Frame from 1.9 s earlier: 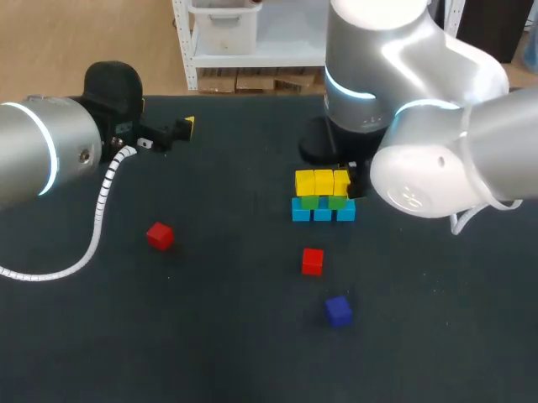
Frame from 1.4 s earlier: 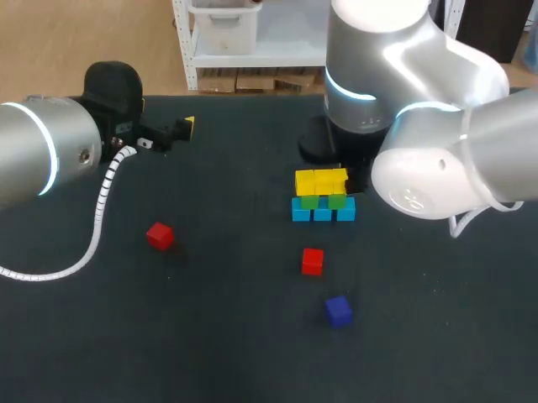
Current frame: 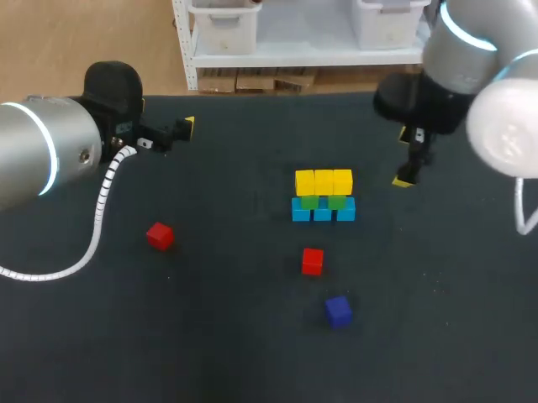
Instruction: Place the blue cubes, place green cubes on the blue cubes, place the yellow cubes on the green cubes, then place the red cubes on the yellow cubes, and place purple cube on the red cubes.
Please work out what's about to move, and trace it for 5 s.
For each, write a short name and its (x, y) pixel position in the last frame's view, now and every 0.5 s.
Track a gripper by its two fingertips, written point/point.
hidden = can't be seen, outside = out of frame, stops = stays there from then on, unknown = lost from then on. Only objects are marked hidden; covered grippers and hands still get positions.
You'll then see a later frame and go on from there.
red cube: (313, 262) (313, 262) (313, 262) (313, 262) (313, 262) (313, 263) (313, 264) (312, 263) (313, 264) (316, 269) (328, 271)
robot's right gripper: (401, 183)/(407, 142) (414, 214)/(413, 168) (401, 280)/(388, 227) (359, 285)/(350, 234) (333, 302)/(327, 255) (319, 300)/(318, 254) (319, 293)/(319, 264) (316, 291)/(316, 255) (314, 293)/(315, 245) (314, 285)/(314, 256) (323, 279)/(322, 262)

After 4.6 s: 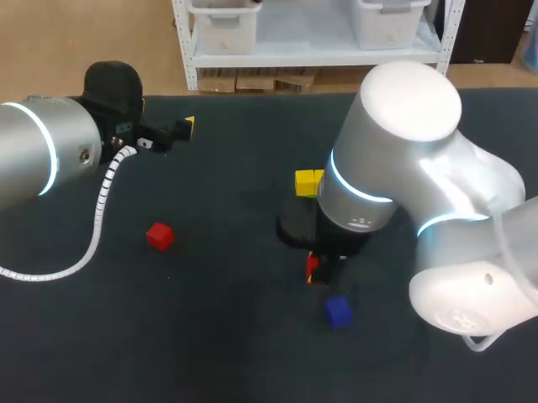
red cube: (317, 269) (330, 271) (361, 238) (354, 212) (347, 187) (342, 176) (339, 174) (337, 174) (335, 173) (334, 170) (333, 168)
robot's right gripper: (315, 280)/(315, 259) (328, 279)/(327, 262) (359, 246)/(356, 228) (366, 203)/(360, 186) (347, 188)/(343, 173) (343, 180)/(340, 167) (340, 179)/(337, 166) (337, 180)/(334, 167) (335, 178)/(332, 166) (333, 177)/(331, 164) (333, 173)/(331, 161)

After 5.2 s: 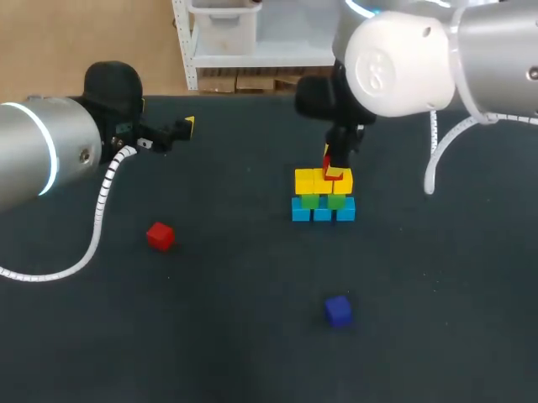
robot's right gripper: (333, 174)/(331, 161) (332, 174)/(330, 161) (335, 176)/(332, 160) (335, 180)/(329, 143) (367, 175)/(362, 139) (380, 200)/(373, 164) (376, 212)/(367, 176) (376, 221)/(366, 185) (375, 226)/(364, 191) (375, 227)/(363, 191) (377, 231)/(363, 195)

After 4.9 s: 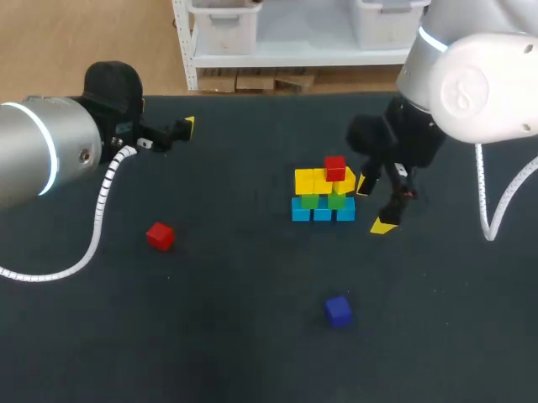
robot's right gripper: (377, 231)/(363, 195) (378, 226)/(367, 189) (375, 224)/(365, 188) (374, 227)/(362, 190) (375, 221)/(366, 185) (371, 222)/(361, 185) (373, 217)/(365, 180) (367, 218)/(360, 181) (371, 221)/(363, 184) (372, 221)/(365, 183) (368, 221)/(360, 184)

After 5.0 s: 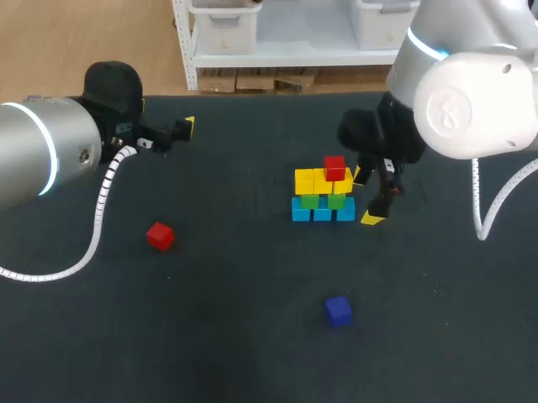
robot's left gripper: (141, 107)/(187, 124) (141, 107)/(187, 124) (141, 107)/(187, 124) (141, 107)/(187, 124) (141, 107)/(187, 124) (141, 107)/(187, 124) (141, 107)/(187, 124) (141, 107)/(187, 124) (141, 107)/(187, 124) (153, 121)/(199, 143) (137, 173)/(186, 194)
robot's right gripper: (368, 221)/(360, 184) (367, 222)/(358, 185) (375, 211)/(371, 174) (410, 170)/(415, 134) (433, 141)/(451, 110) (459, 138)/(485, 112) (471, 139)/(498, 115) stops

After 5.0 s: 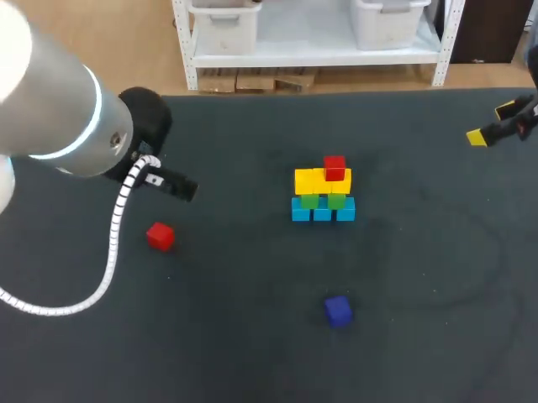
red cube: (161, 236) (161, 236) (161, 236) (161, 236) (161, 236) (161, 236) (161, 236) (160, 236) (186, 217) (228, 174) (258, 163)
robot's left gripper: (137, 173)/(186, 194) (136, 190)/(181, 212) (135, 191)/(180, 213) (143, 214)/(179, 228) (149, 218)/(187, 229) (145, 230)/(189, 241) (135, 236)/(173, 245) (142, 241)/(157, 245) (168, 218)/(181, 225) (212, 170)/(219, 180) (249, 155)/(249, 165)

